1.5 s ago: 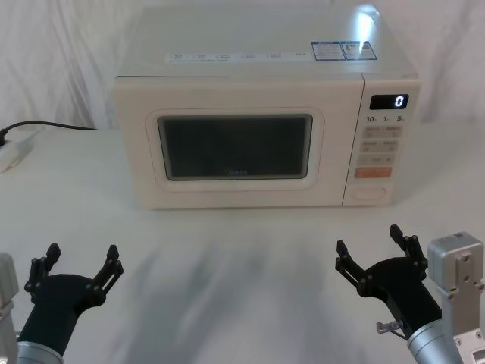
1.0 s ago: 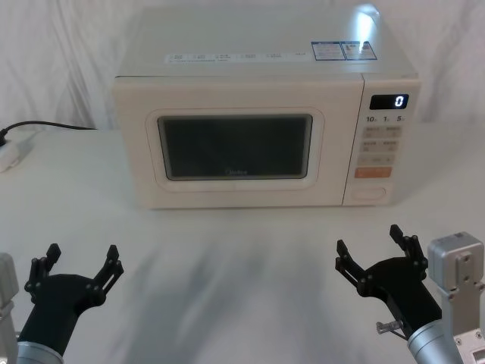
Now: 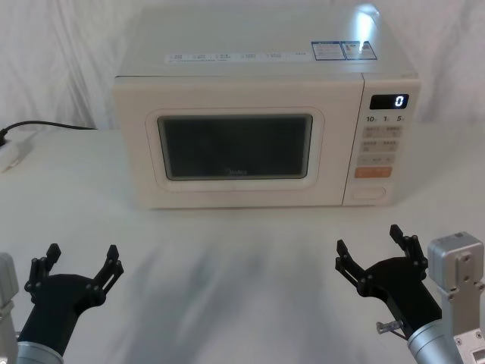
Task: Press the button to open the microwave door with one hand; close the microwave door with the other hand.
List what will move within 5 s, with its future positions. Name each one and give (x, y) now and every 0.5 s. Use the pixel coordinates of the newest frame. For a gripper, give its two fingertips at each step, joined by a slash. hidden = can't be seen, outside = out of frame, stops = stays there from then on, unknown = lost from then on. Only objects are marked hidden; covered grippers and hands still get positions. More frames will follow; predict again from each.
right gripper: (340, 242)/(394, 227) (343, 234)/(392, 221) (346, 226)/(391, 216) (351, 221)/(384, 214) (365, 221)/(378, 218) (371, 216)/(377, 214) (364, 210)/(370, 209) (358, 205)/(364, 204) (357, 202)/(363, 200) (362, 198)/(367, 197) (366, 195)/(372, 193)

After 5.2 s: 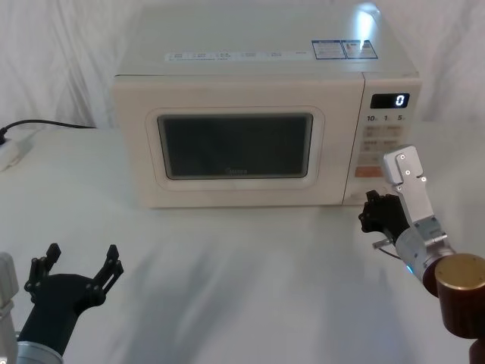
cream microwave door: (238, 140) (238, 140) (238, 140) (238, 140) (238, 140) (238, 140) (238, 140) (238, 140) (239, 140) (240, 149) (215, 192)

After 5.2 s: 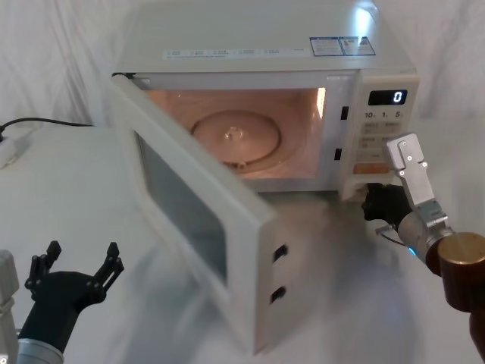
cream microwave door: (199, 208) (174, 217) stops
left gripper: (55, 243)/(113, 244) (55, 243)/(113, 244) (55, 244)/(113, 245) (55, 245)/(113, 246) (55, 246)/(113, 247) (55, 245)/(113, 247) (55, 245)/(113, 247) (54, 241)/(113, 243) (55, 223)/(110, 227) (67, 213)/(102, 217) (90, 206)/(111, 210)
right gripper: (369, 184)/(374, 184) (361, 189)/(368, 187) (374, 190)/(388, 188) (386, 192)/(408, 188) (397, 194)/(427, 189) (401, 198)/(438, 192) (404, 202)/(449, 195) (407, 205)/(458, 198) stops

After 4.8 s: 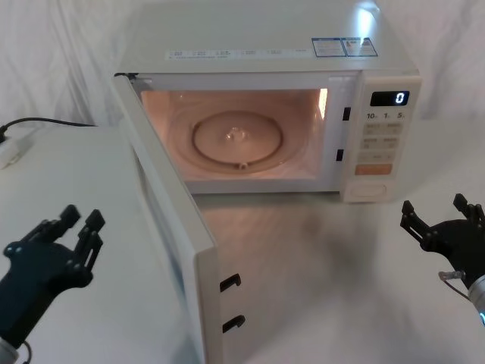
cream microwave door: (174, 219) (174, 219) (174, 219) (197, 208) (221, 190) (235, 174) (240, 162) (240, 151) (240, 145) (238, 142) (234, 140)
left gripper: (73, 208)/(97, 212) (110, 203)/(126, 207) (147, 198)/(156, 201) (178, 173)/(187, 177) (207, 154)/(215, 156) (221, 137)/(229, 139) (225, 122)/(233, 125) (229, 109)/(236, 112) (234, 103)/(241, 105) (232, 100)/(239, 102) (228, 98)/(235, 100)

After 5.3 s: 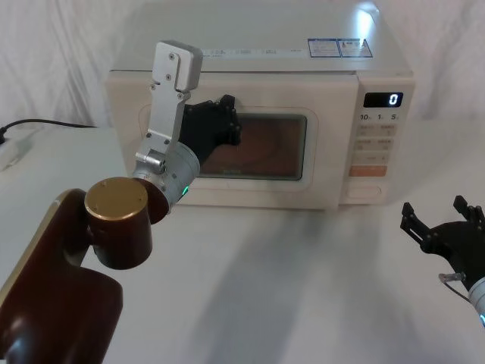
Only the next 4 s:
left gripper: (225, 96)/(233, 99) (228, 96)/(236, 98) (236, 93)/(244, 95) (237, 94)/(245, 96) (221, 104)/(234, 107) (182, 126)/(207, 132) (141, 154)/(178, 161) (99, 186)/(145, 192) (57, 218)/(113, 223)

